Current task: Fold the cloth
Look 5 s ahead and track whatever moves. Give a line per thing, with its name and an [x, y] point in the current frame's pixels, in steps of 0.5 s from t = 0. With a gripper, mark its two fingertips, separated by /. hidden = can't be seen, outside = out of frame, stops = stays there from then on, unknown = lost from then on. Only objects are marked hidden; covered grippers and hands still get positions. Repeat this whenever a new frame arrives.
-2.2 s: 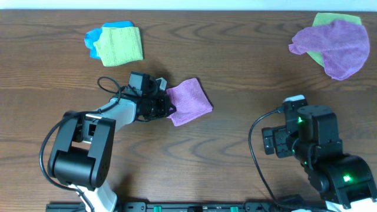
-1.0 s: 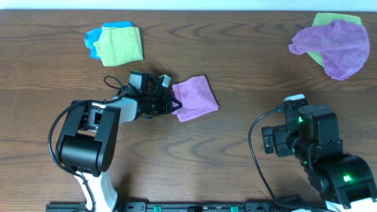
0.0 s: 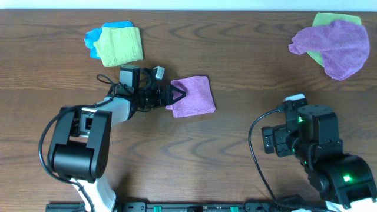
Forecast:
folded purple cloth: [192, 97] [192, 97] [192, 97] [193, 96] [197, 91] [189, 77] [162, 56] [128, 37] [119, 40] [121, 41] [118, 46]
robot's left gripper: [174, 96]/[185, 94] [163, 102]/[178, 98] [163, 102]/[179, 99] [174, 104]/[192, 103] [189, 102]/[189, 102] [183, 84]/[183, 84] [147, 53]/[148, 53] [122, 39]/[122, 39] [117, 49]/[118, 49] [112, 44]/[113, 44] [106, 53]/[106, 53]

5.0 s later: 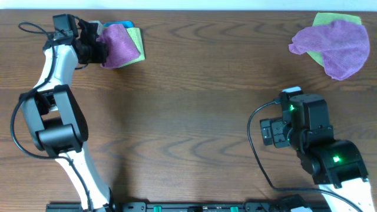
folded purple cloth: [118, 46] [110, 39] [111, 39] [110, 40] [108, 41] stops
robot's left gripper: [106, 53]/[106, 53] [97, 43]/[97, 43] [96, 45]/[108, 45] [80, 31]/[103, 32] [73, 28]/[97, 28] [79, 19]/[80, 18] [103, 39]/[103, 39] [91, 38]/[92, 38] [94, 35]/[95, 34] [93, 35]/[93, 35] [96, 39]/[97, 39]
robot's right gripper: [265, 122]/[299, 116] [261, 123]/[295, 116] [255, 125]/[287, 117] [252, 126]/[284, 118] [251, 122]/[283, 114] [250, 116]/[283, 107] stops

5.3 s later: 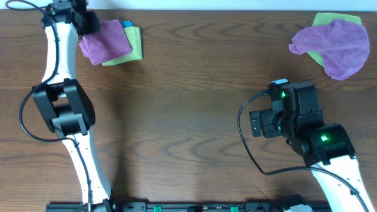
robot's left gripper: [93, 24]/[93, 24] [102, 17]/[104, 17] [110, 20]/[111, 20] [89, 60]/[90, 60] [83, 139]/[84, 139] [68, 149]/[108, 149] [76, 147]/[115, 148] [53, 139]/[96, 135] [24, 141]/[71, 129] [24, 168]/[75, 165] [63, 140]/[104, 142]
robot's right gripper: [252, 116]/[284, 110] [256, 114]/[289, 108] [272, 115]/[310, 109] [289, 142]/[332, 137] [291, 154]/[333, 148] [292, 154]/[335, 149] stops

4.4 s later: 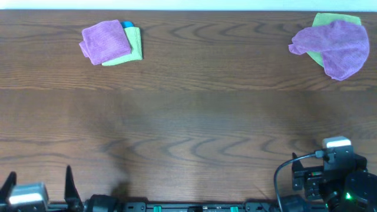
robot's left gripper: [17, 169]/[70, 165] [56, 147]/[99, 147] [68, 135]/[106, 135] [67, 134]/[102, 131] [80, 132]/[112, 131] [84, 132]/[115, 131] stops
robot's right gripper: [293, 154]/[336, 149] [293, 154]/[336, 149] [293, 154]/[336, 149] [293, 154]/[336, 149] [293, 154]/[336, 149] [293, 154]/[336, 149] [293, 154]/[336, 149] [293, 154]/[336, 149] [293, 154]/[336, 149] [312, 173]/[363, 172] [316, 185]/[367, 189]

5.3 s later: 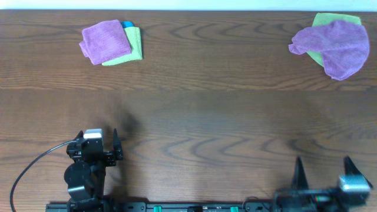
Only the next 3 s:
robot's right gripper: [295, 156]/[340, 155] [268, 139]/[303, 135] [261, 143]/[292, 139] stops

